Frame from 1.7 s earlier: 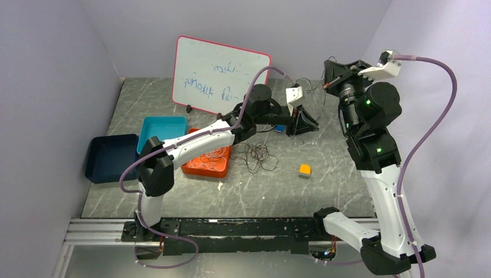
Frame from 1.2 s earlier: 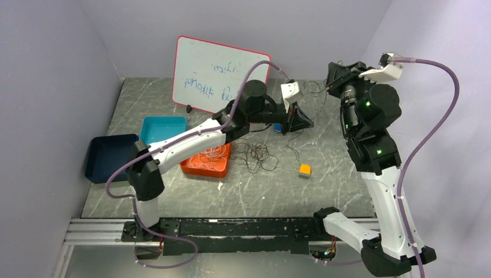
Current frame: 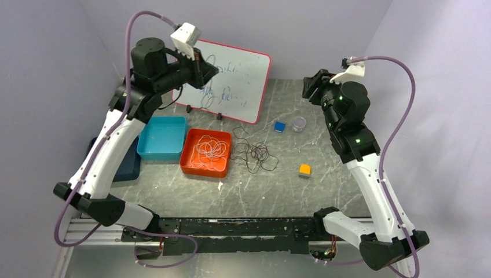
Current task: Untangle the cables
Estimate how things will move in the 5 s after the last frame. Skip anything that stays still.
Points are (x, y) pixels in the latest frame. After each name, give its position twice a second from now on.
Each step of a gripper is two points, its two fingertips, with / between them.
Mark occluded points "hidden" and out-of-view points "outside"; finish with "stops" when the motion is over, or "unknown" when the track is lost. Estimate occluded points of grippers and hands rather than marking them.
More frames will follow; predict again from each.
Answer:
thin black cable: (208, 85) (171, 116) (166, 129) (161, 137) (163, 138) stops
robot's left gripper: (218, 69)/(218, 69) (179, 89)/(179, 89) (164, 100)/(164, 100) (160, 105)/(161, 105) (166, 116)/(166, 116) (178, 127)/(178, 127) (175, 131)/(176, 131) (171, 131)/(179, 130) (160, 126)/(173, 123) (158, 124)/(168, 122) (158, 124)/(166, 122)
robot's right gripper: (305, 78)/(319, 80) (297, 80)/(310, 82) (293, 83)/(305, 84) (291, 84)/(304, 85) (290, 85)/(302, 87) (287, 87)/(299, 88) (286, 89)/(298, 90) (286, 89)/(297, 90) (285, 90)/(297, 91) (284, 93)/(296, 94) (284, 94)/(296, 95)

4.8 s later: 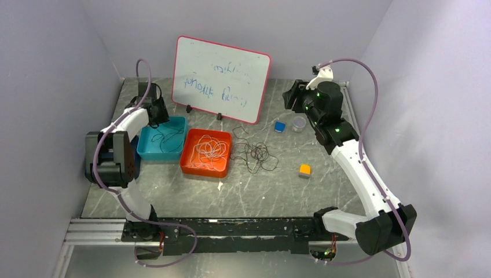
robot's left gripper: (157, 123)/(166, 120) (162, 124)/(163, 124) (165, 132)/(165, 132) (164, 138)/(170, 135) (156, 123)/(169, 119) (178, 117)/(192, 116) (188, 117)/(201, 117) (187, 117)/(199, 116) (187, 116)/(200, 116) (204, 111)/(217, 112) (248, 121)/(259, 125)
robot's right gripper: (284, 94)/(296, 94) (284, 96)/(296, 96) (284, 98)/(296, 98) (283, 98)/(295, 99) (282, 101)/(294, 101) (276, 125)/(288, 126) (272, 160)/(284, 160) (270, 158)/(280, 158) (274, 152)/(274, 152) (277, 138)/(277, 138) (278, 131)/(278, 131)

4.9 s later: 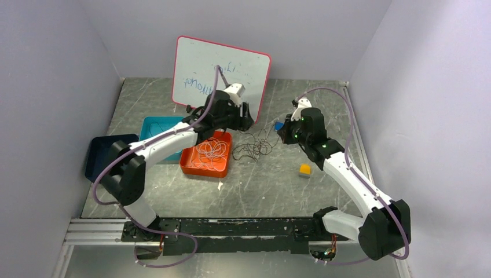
thin brown cable: (256, 147) (259, 144) (270, 133) (289, 115) (309, 97) (335, 95) (360, 89) (381, 89) (344, 106) (320, 118) (310, 119)
thin dark cable: (250, 146) (250, 147) (250, 151) (253, 154) (255, 156) (262, 152) stops
robot's left gripper: (242, 118)/(253, 122) (258, 126)/(268, 130) (263, 138)/(271, 142) (260, 146)/(268, 150) (259, 149)/(267, 153) (259, 151)/(266, 154) (260, 150)/(265, 153) (261, 151)/(261, 151) (256, 145)/(261, 147) (257, 119)/(269, 126) (283, 107)/(293, 122)
robot's right gripper: (279, 131)/(279, 131) (278, 126)/(278, 126) (289, 103)/(289, 103) (310, 79)/(310, 79) (347, 62)/(347, 62) (394, 56)/(394, 56) (431, 52)/(431, 52) (463, 52)/(463, 52) (406, 55)/(406, 55) (365, 60)/(365, 60) (343, 62)/(343, 62)

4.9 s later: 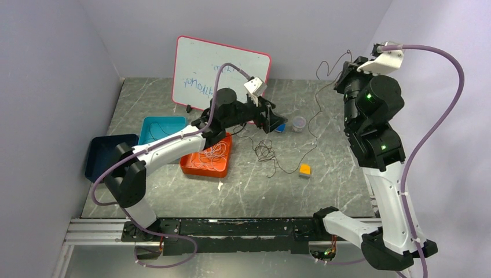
thin brown cable: (311, 120) (305, 115) (294, 115) (283, 115) (275, 114) (272, 111) (272, 107) (262, 91) (232, 64) (187, 74) (146, 109)
robot's left gripper: (277, 107)/(287, 120) (299, 118)/(306, 131) (312, 126)/(312, 126) (295, 111)/(295, 111) (286, 70)/(287, 70) (286, 66)/(286, 66) (284, 61)/(284, 61) (276, 46)/(276, 46) (228, 10)/(228, 10) (188, 23)/(188, 23) (138, 59)/(138, 59)
robot's right gripper: (348, 62)/(348, 62) (335, 62)/(335, 62) (337, 64)/(337, 64) (328, 94)/(330, 95) (325, 108)/(335, 113) (293, 119)/(306, 118) (266, 124)/(277, 121) (261, 128)/(264, 128) (258, 140)/(262, 140) (262, 132)/(268, 132) (263, 130)/(270, 129)

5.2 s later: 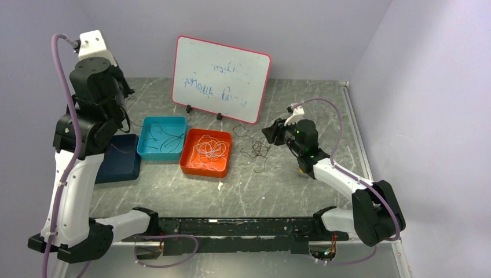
thin brown cable: (125, 127) (116, 138) (109, 149) (112, 158) (108, 146) (105, 142) (109, 145) (108, 147) (104, 142) (101, 137) (104, 145)
robot's left gripper: (114, 75)/(115, 75) (79, 98)/(80, 98) (75, 115)/(76, 115) (83, 126)/(83, 126) (70, 103)/(70, 103) (66, 95)/(66, 95) (88, 120)/(89, 120) (86, 132)/(86, 132) (65, 123)/(66, 123) (51, 99)/(51, 99) (46, 95)/(46, 95)
robot's right gripper: (263, 129)/(269, 128) (262, 130)/(269, 129) (261, 130)/(267, 128) (261, 130)/(267, 129) (260, 130)/(267, 129) (261, 131)/(267, 130) (260, 132)/(267, 130) (258, 133)/(264, 132) (255, 134)/(262, 132) (253, 136)/(260, 134) (252, 137)/(259, 136)

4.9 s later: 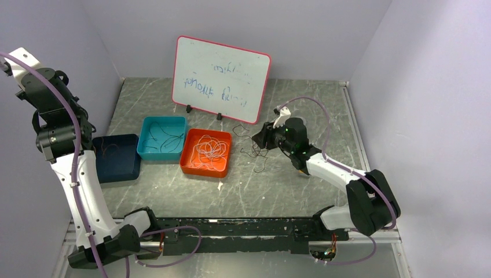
thin black cable: (165, 139) (165, 139) (165, 139) (165, 139) (165, 139) (165, 139) (166, 139) (178, 137) (195, 138) (205, 138) (205, 138)
thin brown cable: (104, 145) (102, 143) (104, 146) (113, 148) (112, 154) (114, 155) (119, 154) (132, 150) (149, 144) (159, 141) (159, 141)
thin dark cable: (253, 147) (253, 147) (253, 147) (253, 147) (253, 147) (253, 147) (253, 147) (254, 148) (263, 151) (269, 153) (269, 153)
white cable: (209, 152) (209, 152) (209, 152) (209, 152) (209, 152) (209, 152) (210, 152) (221, 153) (237, 155) (246, 157) (246, 157)
orange tray: (206, 153) (206, 153) (206, 153) (206, 153) (206, 153) (206, 153) (207, 153) (219, 153) (234, 156) (244, 157) (244, 157)
teal tray: (163, 138) (163, 138) (163, 138) (163, 138) (163, 138) (163, 138) (164, 138) (176, 136) (193, 136) (203, 137) (203, 137)
dark blue tray: (113, 158) (113, 158) (113, 158) (113, 158) (113, 158) (113, 158) (114, 158) (127, 153) (144, 147) (154, 144) (154, 144)
robot's left gripper: (45, 95)/(46, 94) (59, 98)/(59, 98) (67, 101)/(67, 101) (87, 110)/(88, 110) (93, 137)/(93, 137) (108, 150)/(109, 150) (128, 153)/(128, 153) (145, 143)/(145, 143) (177, 134)/(177, 134) (165, 132)/(167, 131) (144, 133)/(150, 131)
robot's right gripper: (253, 137)/(259, 135) (252, 137)/(259, 135) (252, 137)/(258, 135) (249, 139)/(256, 137) (249, 139)/(256, 137) (249, 139)/(256, 137) (249, 138)/(256, 136) (251, 137)/(259, 134) (258, 136)/(266, 135) (265, 136)/(276, 135) (266, 136)/(276, 136)

